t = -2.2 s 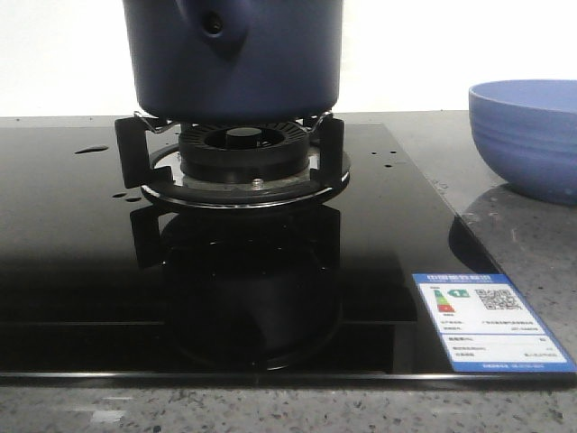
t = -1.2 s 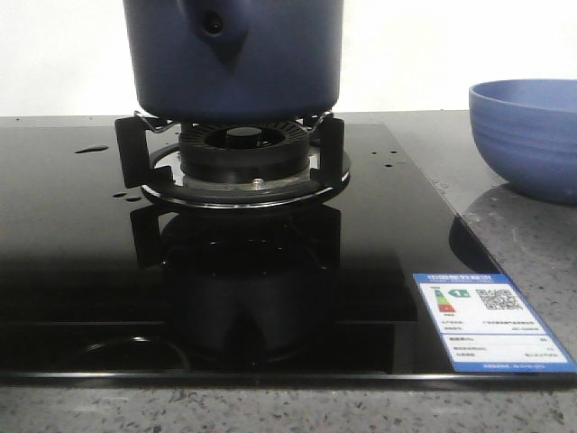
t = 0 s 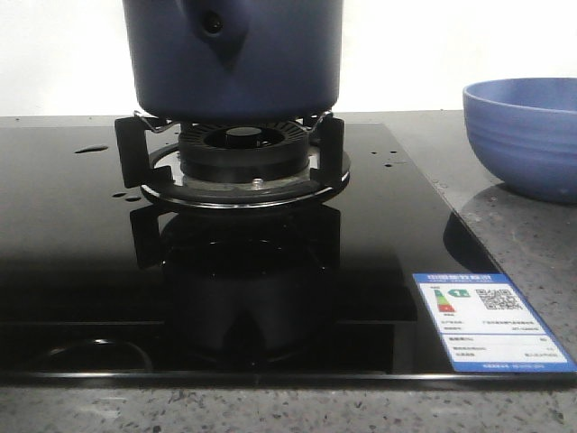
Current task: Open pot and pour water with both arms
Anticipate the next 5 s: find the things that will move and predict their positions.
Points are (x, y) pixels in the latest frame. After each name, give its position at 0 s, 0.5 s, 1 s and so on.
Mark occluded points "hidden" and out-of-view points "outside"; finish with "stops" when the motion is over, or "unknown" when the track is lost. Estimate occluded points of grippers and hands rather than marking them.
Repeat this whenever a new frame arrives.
light blue bowl: (551, 139) (526, 38) hidden hidden hidden hidden hidden hidden hidden hidden (555, 56)

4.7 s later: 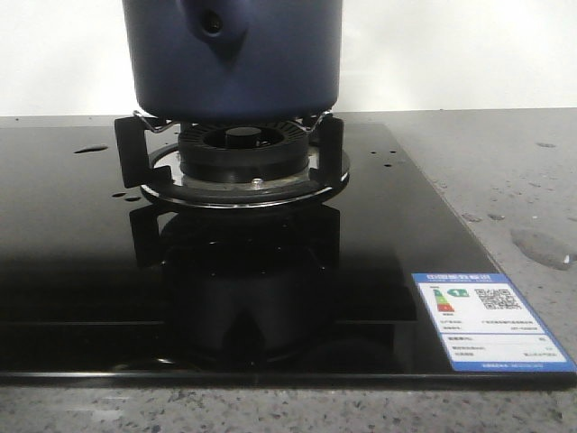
light blue bowl: hidden (555, 56) (544, 130) (546, 138) stops

